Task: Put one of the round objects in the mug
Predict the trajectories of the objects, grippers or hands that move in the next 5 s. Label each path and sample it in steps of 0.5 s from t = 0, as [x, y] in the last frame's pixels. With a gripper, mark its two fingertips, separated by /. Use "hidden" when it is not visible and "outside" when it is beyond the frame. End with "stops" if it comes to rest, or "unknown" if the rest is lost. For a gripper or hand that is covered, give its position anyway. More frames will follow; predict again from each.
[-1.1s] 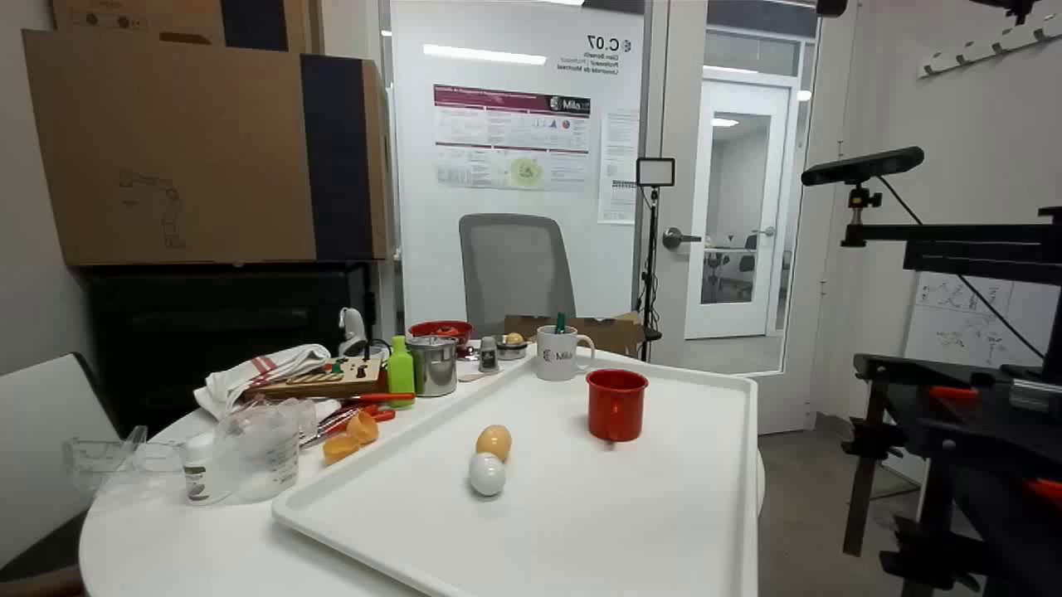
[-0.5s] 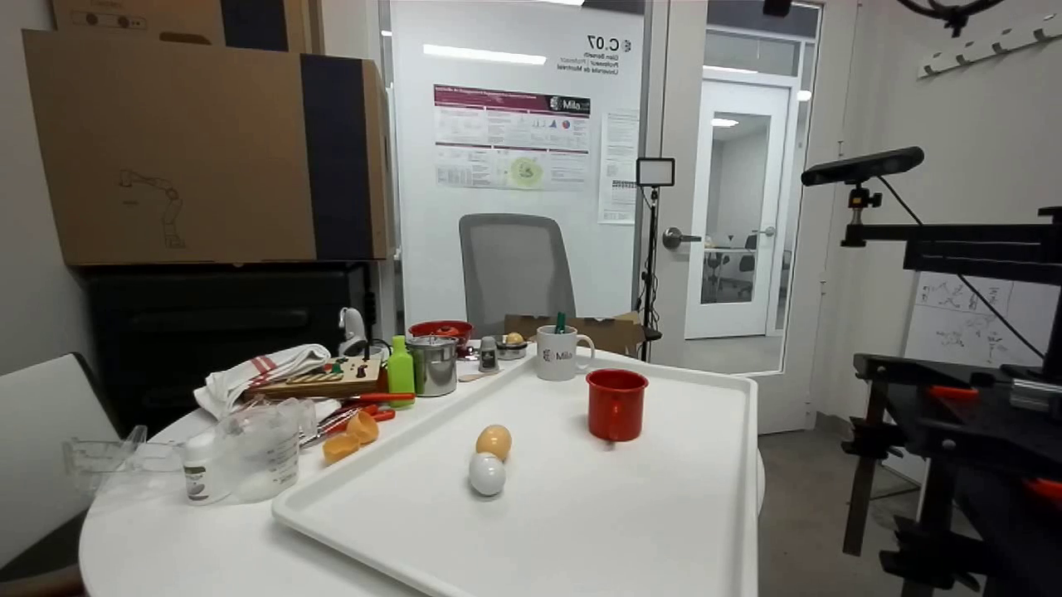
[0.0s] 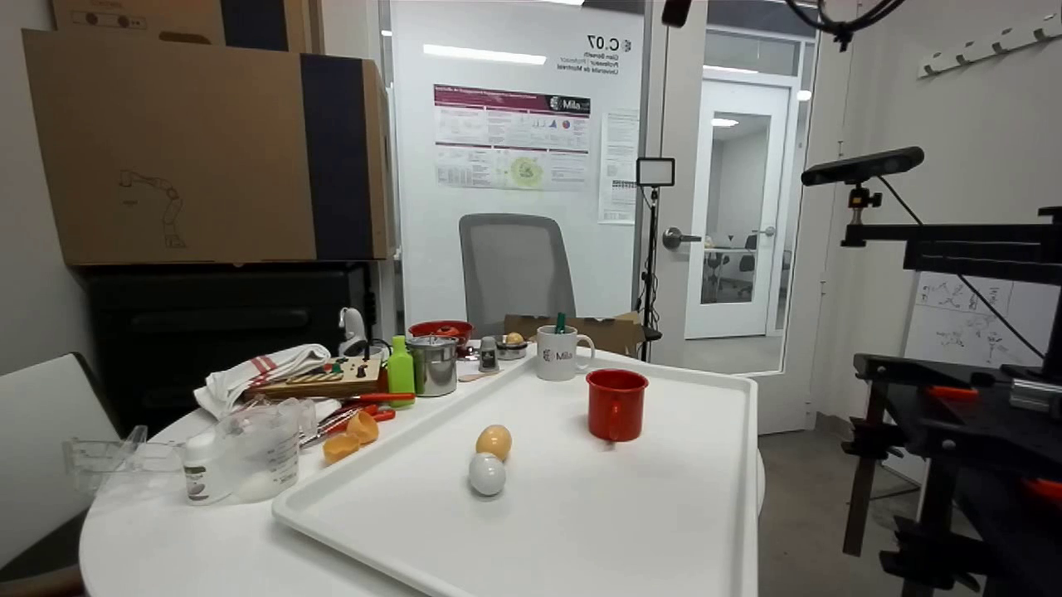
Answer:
gripper: [671, 23]/outside [619, 135]/[620, 120] [599, 156]/[583, 144] [575, 184]/[540, 172] [526, 247]/[471, 251] [524, 269]/[469, 282] [524, 272]/[469, 285] [525, 311]/[462, 320] [521, 353]/[456, 359] [521, 361]/[456, 365] [529, 407]/[468, 404]

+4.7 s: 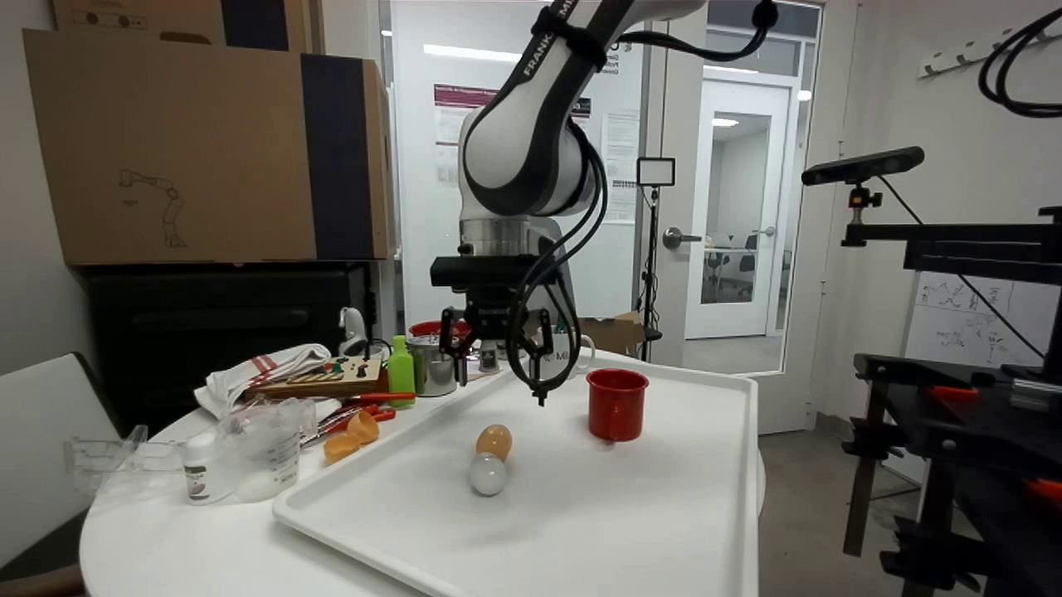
brown egg: [493, 444] [493, 444] [493, 444] [493, 444] [493, 444] [491, 444] [483, 424] [485, 383] [507, 360] [536, 354] [565, 349]
gripper: [529, 385]/[465, 385] [526, 423]/[466, 419] [525, 448]/[464, 443] [523, 449]/[463, 443] [521, 456]/[459, 450] [506, 465]/[472, 462] [500, 455]/[470, 451] [489, 397]/[462, 390] [523, 378]/[500, 370] [554, 370]/[533, 363] [579, 367]/[558, 359]

